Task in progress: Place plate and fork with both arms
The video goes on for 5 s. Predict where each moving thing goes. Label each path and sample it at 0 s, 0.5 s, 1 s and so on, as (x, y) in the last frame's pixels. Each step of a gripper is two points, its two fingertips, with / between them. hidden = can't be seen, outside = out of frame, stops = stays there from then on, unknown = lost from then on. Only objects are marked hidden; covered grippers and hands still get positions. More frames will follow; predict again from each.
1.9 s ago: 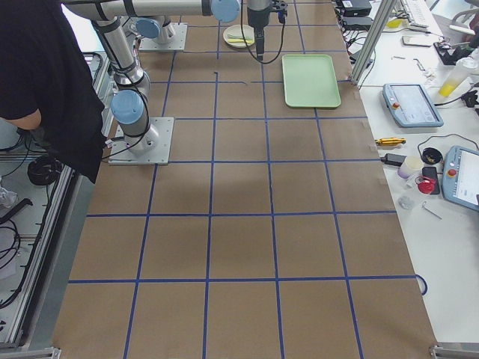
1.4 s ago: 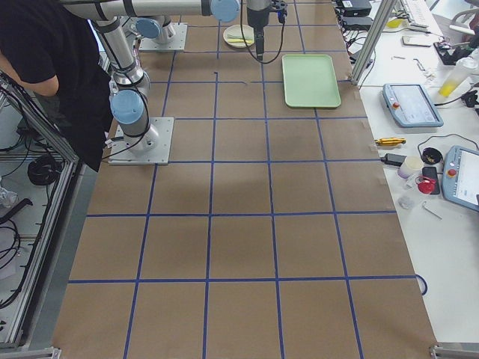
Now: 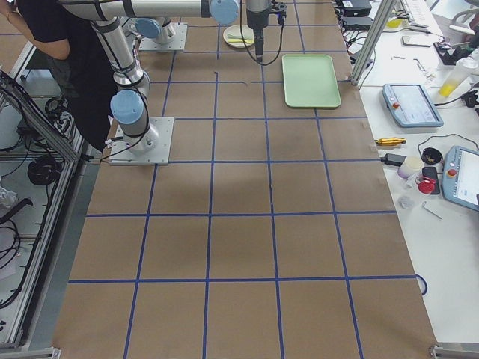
round cream plate: (240, 36) (240, 36) (240, 36) (240, 36) (240, 36) (243, 35) (252, 31) (261, 27) (275, 30) (294, 41) (311, 56)
yellow plastic fork: (241, 40) (241, 40) (241, 40) (241, 40) (241, 40) (244, 39) (253, 36) (262, 32) (276, 36) (294, 47) (311, 62)
pale green spoon: (238, 36) (238, 36) (238, 36) (238, 36) (238, 36) (238, 36) hidden hidden (281, 35) (291, 43) (308, 58)
robot's left gripper: outside/(254, 0) outside/(254, 0) outside/(255, 4) (246, 8)/(247, 15) (243, 20)/(243, 27) (242, 25)/(242, 27) (248, 21)/(248, 21) (259, 13)/(259, 13) (273, 17)/(273, 18) (292, 30)/(293, 30) (307, 46)/(307, 46)

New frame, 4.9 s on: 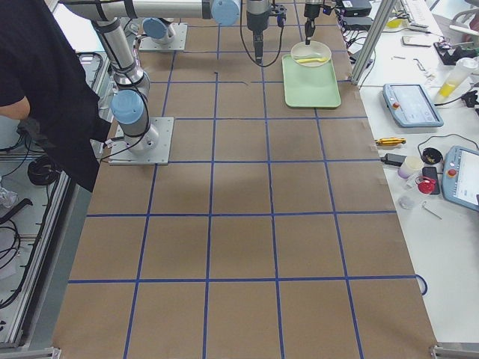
round cream plate: (311, 54) (311, 70) (310, 75) stops
yellow plastic fork: (311, 60) (311, 76) (310, 81) stops
pale green spoon: (308, 55) (308, 72) (307, 76) stops
robot's left gripper: (306, 43)/(306, 43) (308, 60)/(308, 60) (306, 65)/(307, 66) (307, 65)/(308, 66) (299, 46)/(302, 50) (275, 15)/(277, 22) outside/(260, 2) outside stops
robot's right gripper: (258, 49)/(258, 63) (258, 49)/(258, 63) (258, 49)/(258, 63) (258, 49)/(258, 63) (258, 49)/(258, 64) (258, 49)/(258, 64) (258, 50)/(258, 64) (258, 50)/(258, 64) (270, 55)/(272, 69) (293, 61)/(295, 75) (303, 68)/(306, 81)

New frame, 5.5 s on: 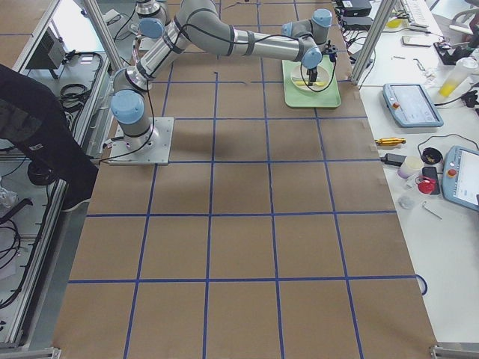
yellow plastic fork: (310, 83) (310, 83) (310, 83) (310, 83) (310, 83) (310, 84) (311, 85) (311, 87) (311, 92) (310, 96) (310, 96)
robot's right gripper: (308, 75)/(309, 85) (309, 77)/(309, 84) (308, 80)/(308, 86) (308, 81)/(308, 87) (307, 84)/(307, 86) (308, 83)/(308, 84) (306, 80)/(306, 81) (308, 89)/(308, 90) (308, 95)/(309, 97) (306, 95)/(307, 100) (305, 91)/(309, 102)

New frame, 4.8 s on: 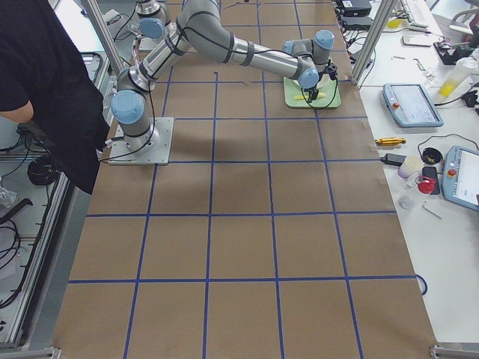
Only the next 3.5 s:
robot's right gripper: (305, 92)/(308, 102) (306, 88)/(309, 99) (290, 74)/(295, 87) (258, 63)/(261, 77) (246, 53)/(249, 67) (241, 44)/(244, 58) stops

